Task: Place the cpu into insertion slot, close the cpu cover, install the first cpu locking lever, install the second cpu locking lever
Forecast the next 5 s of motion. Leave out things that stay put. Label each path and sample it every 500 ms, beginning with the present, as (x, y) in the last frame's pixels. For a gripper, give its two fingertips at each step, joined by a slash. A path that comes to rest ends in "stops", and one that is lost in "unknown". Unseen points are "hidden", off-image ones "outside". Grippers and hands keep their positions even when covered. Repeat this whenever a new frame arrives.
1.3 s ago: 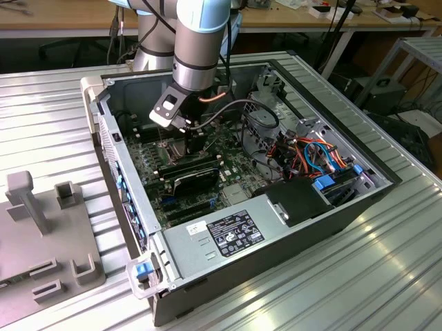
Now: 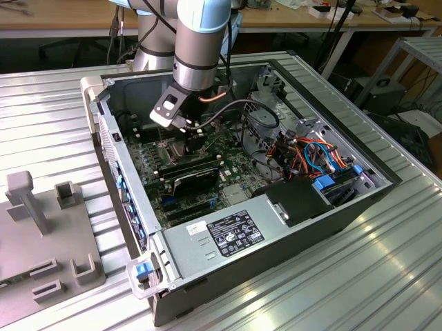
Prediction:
gripper: (188, 152)/(181, 139) (188, 152)/(181, 139) (190, 154)/(180, 137) (190, 153)/(180, 136) (190, 151)/(181, 134) (188, 147)/(183, 138) (186, 144)/(184, 141) stops

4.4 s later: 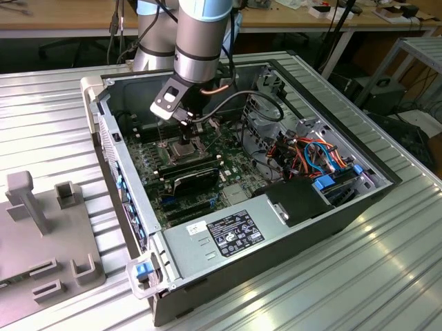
gripper: (185, 141)/(185, 141) (185, 141)/(185, 141) (186, 140)/(185, 140) (186, 139)/(186, 139) (186, 137)/(186, 137) (187, 137)/(187, 136) (189, 136)/(189, 136) (191, 136)/(190, 136) stops

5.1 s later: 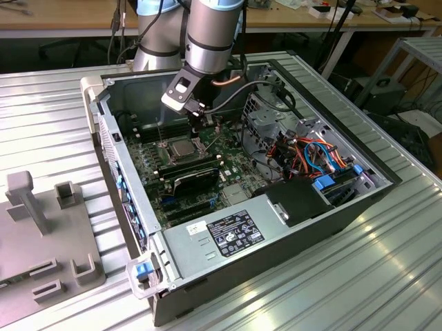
metal CPU cover frame: (207, 134) (207, 134) (207, 134) (207, 134) (207, 134) (207, 134) (207, 134) (207, 134) (206, 134) (204, 134) (198, 134)
gripper: (194, 135)/(194, 135) (198, 134)/(198, 134) (199, 130)/(199, 130) (204, 126)/(204, 126) (210, 124)/(210, 124) (213, 121)/(213, 121) (218, 119)/(218, 118) (226, 117)/(226, 117) (225, 120)/(225, 120) (217, 124)/(216, 124) (206, 127)/(206, 127)

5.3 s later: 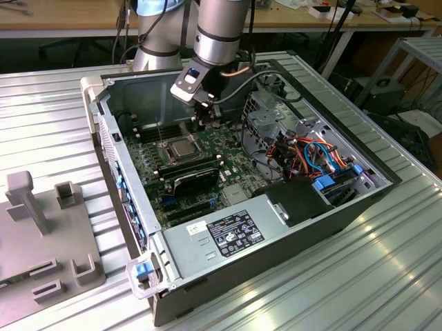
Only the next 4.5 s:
metal CPU cover frame: (191, 136) (186, 144) (184, 147) stops
gripper: (199, 128)/(199, 128) (193, 130)/(193, 130) (193, 130)/(193, 130) (192, 130)/(192, 130) (190, 130)/(190, 130) (190, 130)/(190, 130) (190, 130)/(190, 130) (189, 131)/(189, 131) (186, 132)/(186, 131) (183, 132)/(183, 132)

